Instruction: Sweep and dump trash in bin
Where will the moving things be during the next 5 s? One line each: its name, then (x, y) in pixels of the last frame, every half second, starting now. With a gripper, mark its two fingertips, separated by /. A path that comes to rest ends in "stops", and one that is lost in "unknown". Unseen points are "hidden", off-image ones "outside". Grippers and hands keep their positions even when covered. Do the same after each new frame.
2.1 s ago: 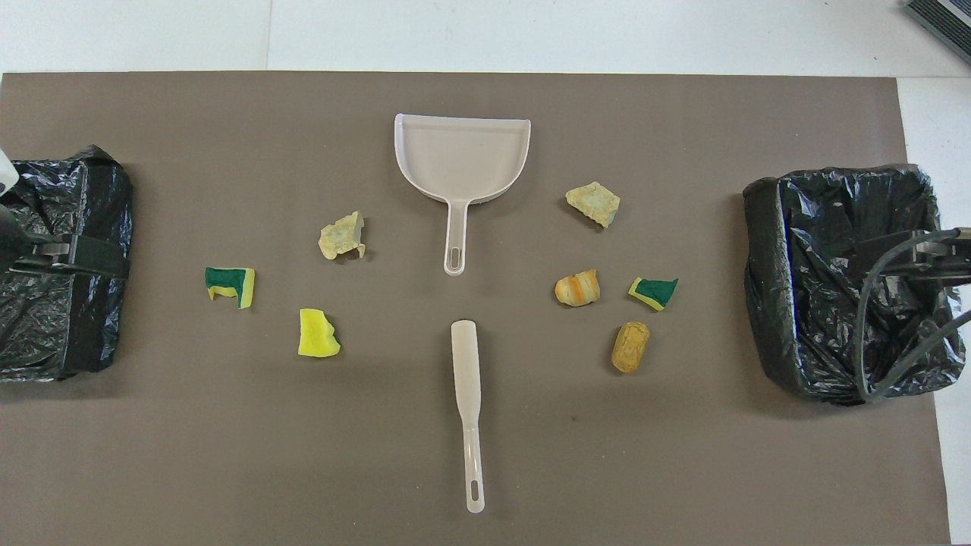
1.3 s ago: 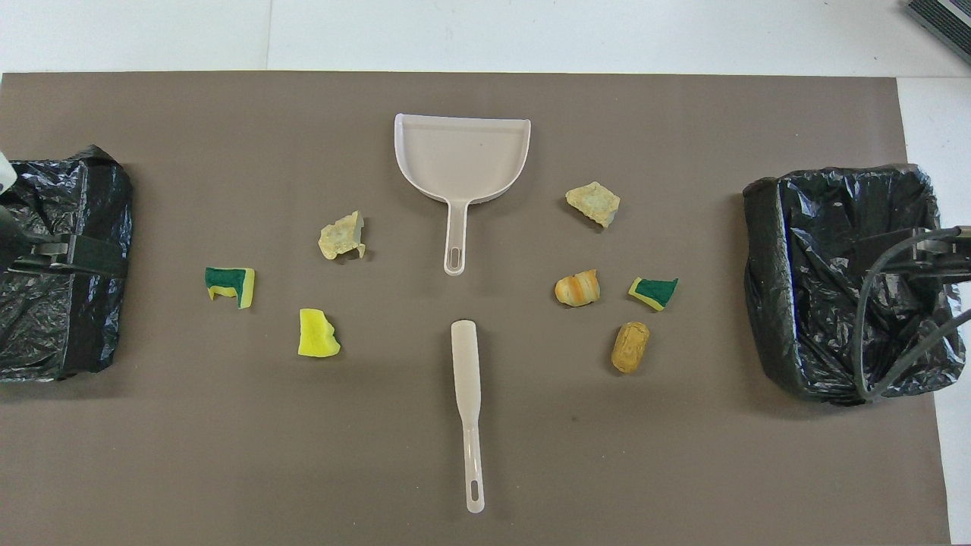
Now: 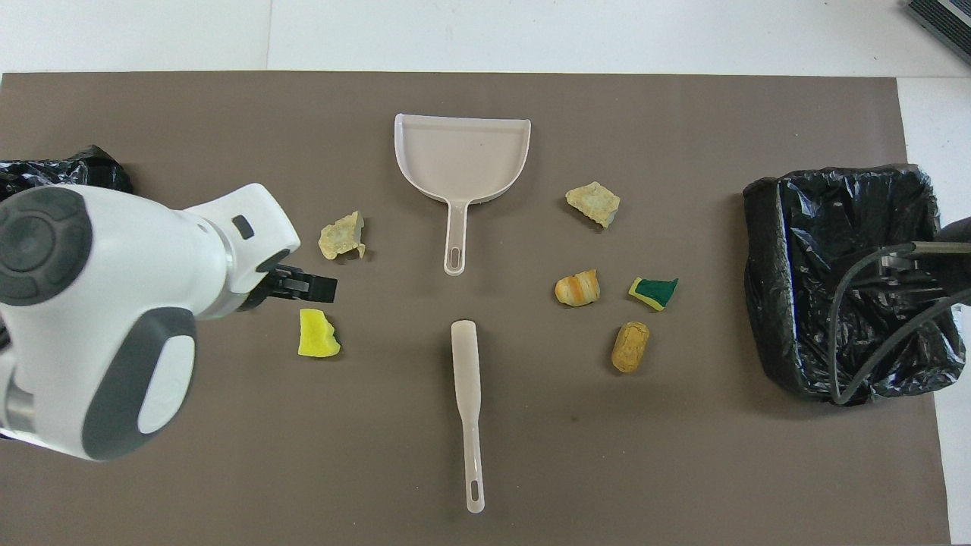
beige hand brush: (467, 413) (467, 413) (467, 413) (467, 413) (454, 400) (359, 346) (257, 286) (180, 261) stops
robot's left gripper: (319, 285)/(252, 272) (433, 349)/(372, 339) (500, 443)/(443, 430) (499, 461)/(454, 453) (467, 446)/(450, 445) (375, 390)/(356, 393) (264, 330)/(245, 331) (174, 303)/(156, 302) stops
robot's right gripper: (917, 290)/(834, 283) (812, 284)/(738, 283) (729, 274)/(660, 272) (677, 250)/(612, 244) (631, 241)/(567, 233) (562, 239)/(501, 229) (500, 241)/(442, 233) (476, 255)/(421, 252) (475, 255)/(421, 252) (483, 243)/(432, 241) (466, 234)/(447, 233)

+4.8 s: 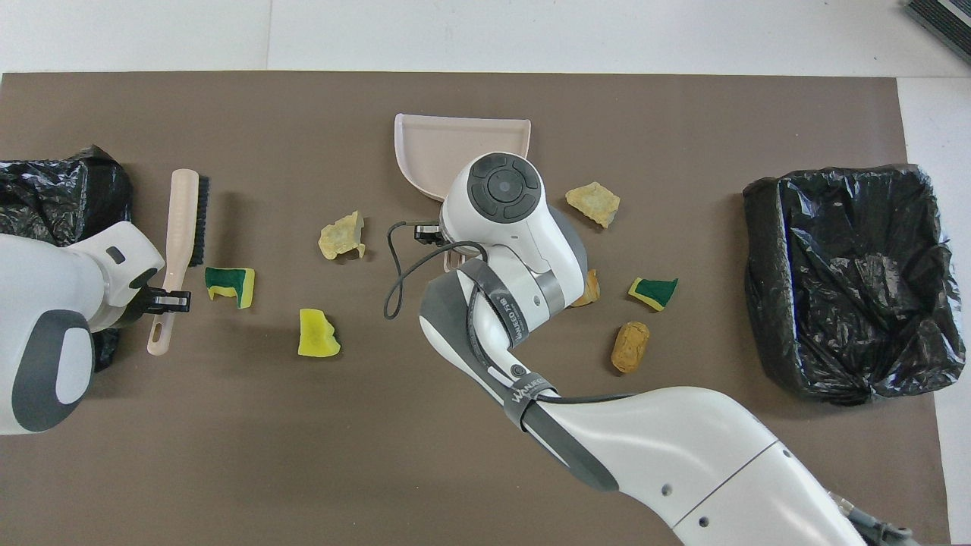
beige dustpan: (461, 176) (456, 160) (451, 162) (461, 227) (498, 305) (501, 328) (499, 341) stops
beige hand brush: (177, 258) (177, 258) (170, 258) (158, 277) (209, 288) (266, 298) (312, 300) (321, 271) (329, 251) (328, 282) (291, 316)
green and yellow sponge piece: (231, 285) (231, 285) (231, 285) (231, 285) (252, 291) (303, 301) (350, 311) (364, 317) (365, 320) (369, 330) (370, 335)
yellow sponge piece: (317, 334) (317, 334) (317, 334) (317, 334) (317, 334) (328, 343) (340, 354) (346, 359) (346, 362) (347, 373) (347, 378)
ragged pale yellow scrap: (343, 237) (343, 237) (343, 237) (343, 237) (343, 237) (356, 237) (373, 238) (391, 240) (393, 246) (399, 273) (402, 285)
robot's left gripper: (179, 302)/(161, 302) (179, 302)/(161, 301) (170, 302)/(152, 300) (148, 320)/(132, 317) (199, 334)/(183, 329) (263, 338)/(247, 335) (313, 349)/(298, 343) (290, 291)/(277, 283) (308, 295)/(297, 285) (303, 336)/(295, 322) (257, 352)/(242, 342)
robot's right gripper: (473, 240)/(439, 239) (470, 221)/(451, 220) (480, 232)/(459, 236) (538, 279)/(523, 295) (580, 317)/(575, 337) (582, 326)/(582, 346) (577, 346)/(573, 366) stops

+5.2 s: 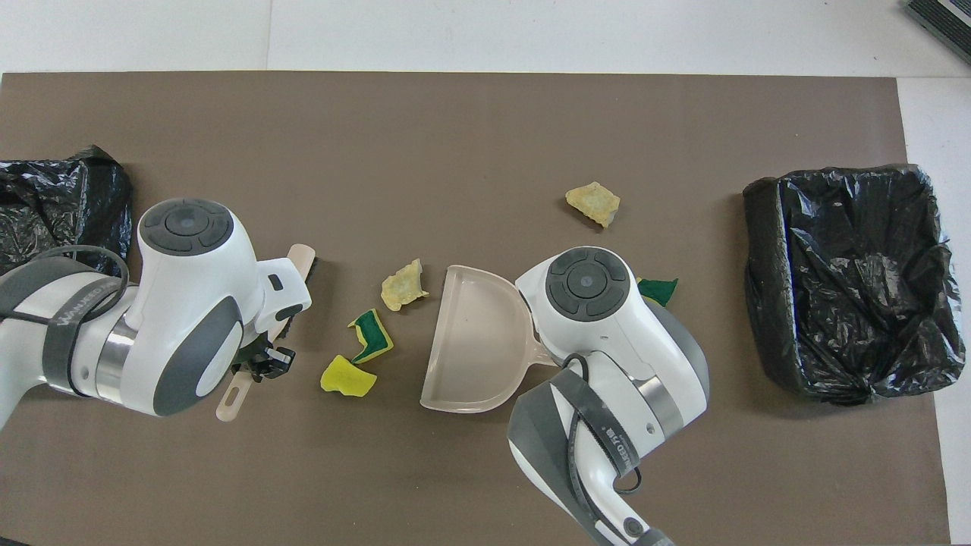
beige dustpan: (498, 343) (496, 348) (492, 351) (492, 350) (495, 351) (494, 361) (494, 363) (505, 355) (517, 347) (542, 332) (623, 286)
beige hand brush: (269, 329) (293, 366) (349, 363) (397, 378) (420, 394) (361, 420) (369, 447) (374, 424) (379, 401) (387, 402) (422, 429)
green and yellow sponge piece: (370, 335) (370, 335) (392, 343) (441, 360) (489, 378) (490, 390) (489, 391) (500, 383) (511, 376) (531, 364) (604, 321)
yellow sponge piece: (347, 378) (347, 378) hidden hidden hidden hidden (393, 385) (434, 365) (473, 345) (495, 329) (573, 278)
ragged pale yellow scrap: (402, 285) (402, 285) (416, 287) (444, 301) (472, 323) (479, 322) (473, 329) (488, 319) (503, 310) (528, 295) (611, 249)
robot's left gripper: (258, 372)/(241, 367) (300, 411)/(282, 413) (344, 400)/(328, 398) (417, 435)/(401, 429) (428, 440)/(410, 438) (381, 464)/(364, 473) (392, 488)/(376, 494) (439, 469)/(422, 470) (394, 440)/(377, 443) (404, 445)/(386, 447) (440, 478)/(423, 481)
robot's right gripper: (576, 349)/(572, 369) (576, 350)/(573, 370) (573, 346)/(572, 366) (572, 346)/(571, 365) (576, 346)/(575, 365) (576, 348)/(577, 368) (575, 351)/(575, 370) (575, 350)/(576, 369) (603, 342)/(602, 361) (624, 335)/(623, 355) (718, 302)/(713, 323)

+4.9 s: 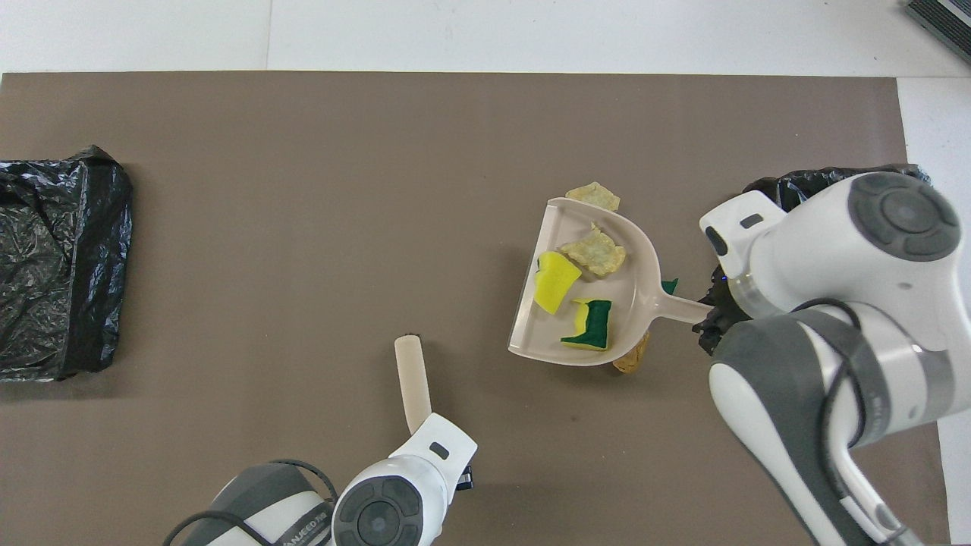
beige dustpan: (605, 288) (779, 264) (923, 281) (969, 283) (963, 281) (963, 281) (963, 273) (913, 243) (804, 194) (645, 190) (497, 209)
beige hand brush: (420, 428) (434, 442) stops
green and yellow sponge piece: (587, 323) (752, 305) (908, 322) (949, 320) (946, 316) (938, 319) (913, 313) (900, 297) hidden (900, 297) (900, 297)
yellow sponge piece: (555, 281) (726, 256) (882, 279) (922, 292) (891, 306) (894, 303) (888, 302) (872, 308) hidden (872, 308) (872, 308)
ragged pale yellow scrap: (593, 252) (763, 226) (915, 244) (943, 251) (861, 250) (859, 240) (863, 235) (863, 235) hidden (863, 235) (863, 235)
robot's left gripper: (436, 474)/(419, 477) (453, 486)/(436, 489) (457, 482)/(433, 486) (456, 438)/(399, 454) (380, 354)/(320, 362) (271, 289)/(208, 285) (189, 275)/(120, 268) (148, 269)/(70, 262) (139, 269)/(58, 265) (136, 265)/(54, 261) (131, 265)/(48, 261)
robot's right gripper: (702, 306)/(698, 327) (887, 289)/(883, 311) outside outside outside outside outside outside (939, 249)/(915, 267) (690, 272)/(666, 276) (501, 277)/(480, 276)

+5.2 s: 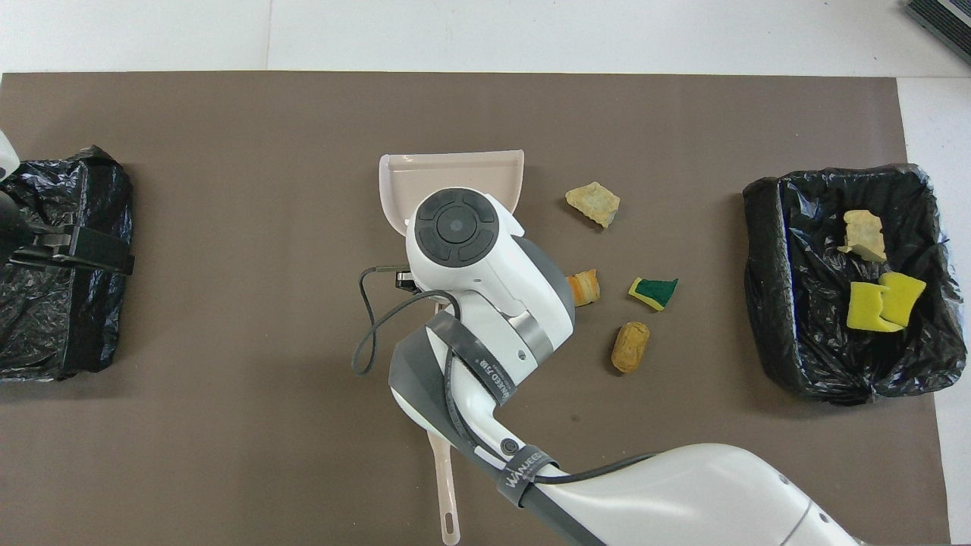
beige hand brush: (439, 443) (439, 443) (439, 443) hidden (439, 443) (439, 444) (454, 441) (506, 430) (620, 379) (667, 337) (659, 328)
robot's left gripper: (125, 265)/(42, 261) (124, 265)/(41, 262) (167, 266)/(86, 257) (275, 240)/(207, 226) (399, 236)/(340, 225) (452, 280)/(397, 271) (462, 297)/(412, 290) (451, 301)/(434, 299) (420, 282)/(412, 281) (423, 289)/(401, 286) (424, 289)/(403, 286)
robot's right gripper: (460, 287)/(440, 286) (449, 289)/(427, 289) (470, 296)/(409, 298) (476, 411)/(414, 421) (479, 459)/(430, 472) (468, 467)/(430, 478) (453, 475)/(437, 478) (520, 468)/(503, 470) (632, 408)/(614, 410) (699, 351)/(683, 354) (680, 348)/(665, 350)

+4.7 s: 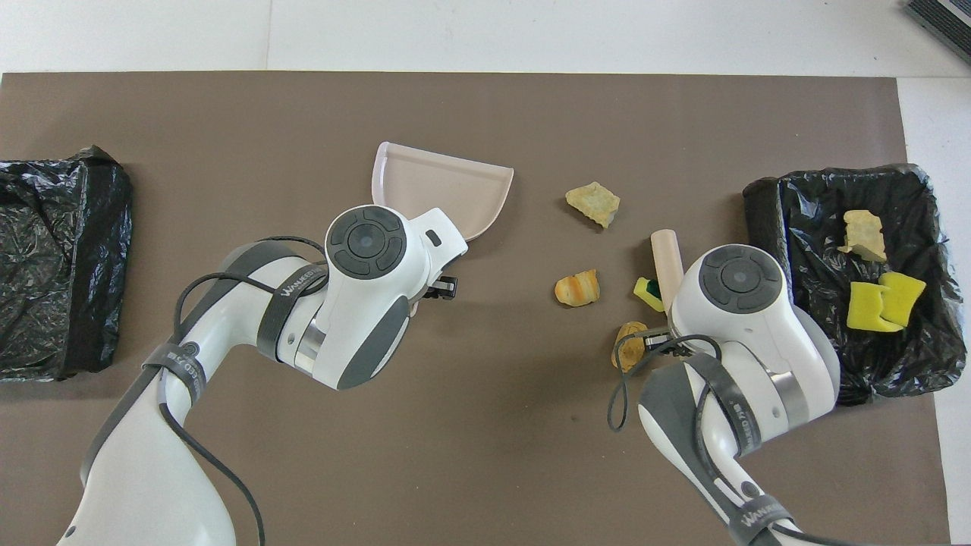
beige dustpan: (434, 214) (433, 215) (426, 218) (409, 256) (410, 286) (427, 299) (445, 311) (454, 316) (453, 306) (450, 297) (446, 297)
beige hand brush: (678, 322) (644, 331) (624, 321) (661, 369) (658, 387) (597, 371) (535, 365) (517, 354) (578, 315) (649, 256) (642, 242)
pale yellow wedge-shaped scrap: (593, 203) (593, 203) (593, 203) (593, 203) (593, 203) (593, 203) (593, 203) (593, 203) (593, 203) (593, 203) (572, 219)
orange striped pastry: (577, 288) (575, 287) (552, 278) (552, 278) (552, 278) (546, 275) (535, 268) (530, 265) stops
green and yellow sponge wedge: (655, 293) (630, 297) (597, 294) (636, 341) (641, 362) (583, 345) (516, 340) (492, 340) (495, 329) (495, 316) (492, 312)
golden brown nugget: (630, 347) (623, 352) (614, 353) (614, 353) (609, 354) (558, 335) (500, 315) (481, 309) (476, 297) (469, 285) (464, 284)
robot's left gripper: (434, 290)/(393, 284) (422, 290)/(403, 286) (380, 289)/(363, 279) (310, 296)/(300, 278) (317, 308)/(315, 288) (331, 311)/(329, 291) (356, 330)/(356, 310) (363, 328)/(362, 308) (363, 328)/(361, 309) (361, 336)/(355, 318) (360, 340)/(353, 322)
robot's right gripper: (693, 345)/(677, 347) (653, 357)/(637, 358) (638, 347)/(622, 347) (697, 402)/(680, 403) (673, 421)/(657, 422) (610, 398)/(595, 396) (536, 399)/(522, 396) (501, 387)/(487, 383) (601, 354)/(584, 355) (695, 260)/(681, 269) (672, 241)/(660, 251)

